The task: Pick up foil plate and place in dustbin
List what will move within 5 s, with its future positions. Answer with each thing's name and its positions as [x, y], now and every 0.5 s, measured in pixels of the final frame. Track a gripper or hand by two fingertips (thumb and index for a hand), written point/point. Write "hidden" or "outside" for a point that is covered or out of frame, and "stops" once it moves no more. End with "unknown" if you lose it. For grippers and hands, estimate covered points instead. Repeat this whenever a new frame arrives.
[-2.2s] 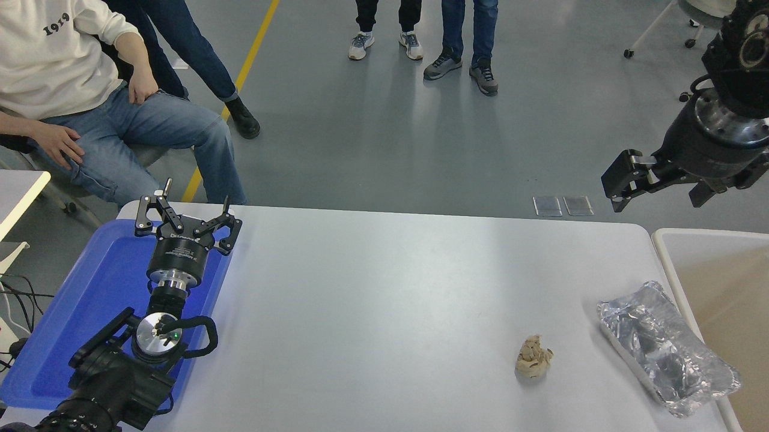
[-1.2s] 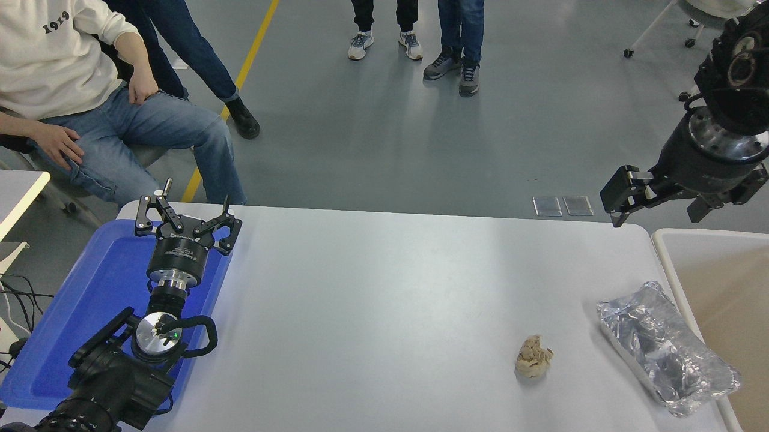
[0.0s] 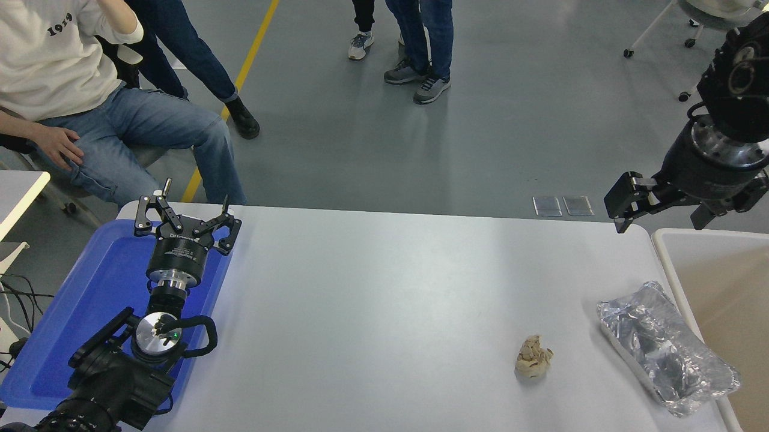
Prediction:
silver foil plate: [666, 348] [666, 348] [666, 348] [666, 348] [666, 348] [666, 348] [666, 348] [665, 348] [662, 348] [659, 333] [658, 321]
right gripper: [620, 232]/[698, 228] [639, 226]/[717, 227] [682, 258]/[757, 250] [680, 298]/[712, 296] [672, 317]/[686, 320] [668, 327]/[682, 332] [665, 332]/[678, 338] [656, 334]/[670, 341] [660, 340]/[662, 347] [659, 341]/[660, 348] [668, 323]/[668, 331]

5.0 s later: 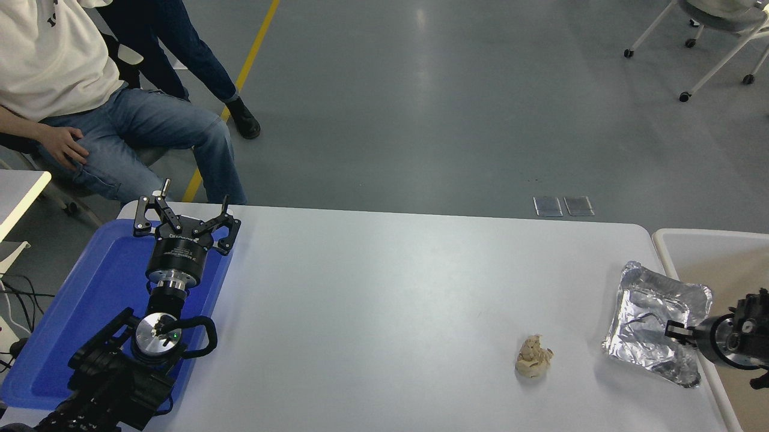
silver foil plate: [657, 323] [667, 300] [681, 261] [705, 211] [720, 175] [761, 194] hidden hidden hidden hidden [766, 288]
right gripper: [667, 325]/[667, 332] [680, 297]/[681, 304] [705, 246]/[706, 254] [744, 179]/[746, 187] outside outside outside outside outside outside outside
right hand: outside [78, 23]/[71, 14] [134, 106]/[157, 107] [132, 109]/[156, 113] stops

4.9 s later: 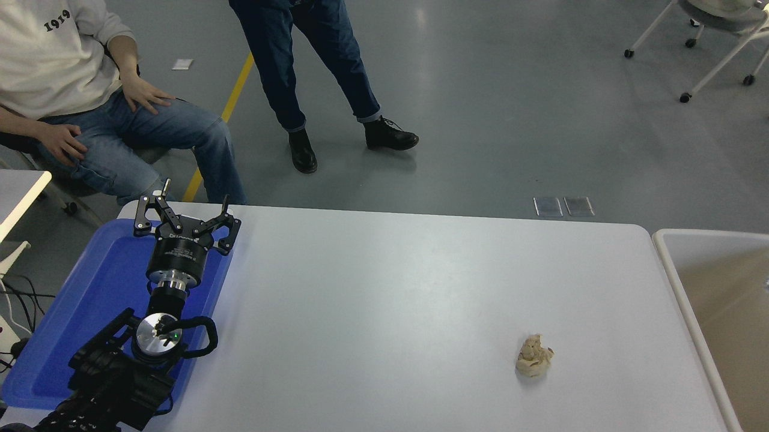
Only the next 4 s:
silver foil plate: [768, 286] [759, 299] [758, 315] [756, 331] hidden hidden hidden hidden hidden
right gripper: outside outside outside outside outside outside [745, 307]/[768, 312] [724, 280]/[768, 285] [710, 259]/[768, 263]
left hand: [79, 130]/[87, 149] [79, 131]/[85, 150] [82, 133]/[89, 151] [84, 134]/[90, 152] [82, 136]/[88, 155] [82, 136]/[88, 156] [55, 141]/[60, 157] [55, 155]/[65, 170] [72, 162]/[84, 181]
right hand: [133, 113]/[157, 114] [132, 113]/[154, 115] [131, 110]/[153, 114] [129, 109]/[148, 115] [128, 109]/[147, 118] [123, 110]/[139, 121] [123, 109]/[133, 121] stops
standing person's left hand: outside outside outside outside [364, 12]/[347, 26] [383, 14]/[366, 27] [388, 15]/[371, 28] stops
standing person's right hand: outside outside outside [409, 9]/[425, 7] [420, 23]/[439, 22] [440, 29]/[460, 29] [443, 33]/[465, 34] stops

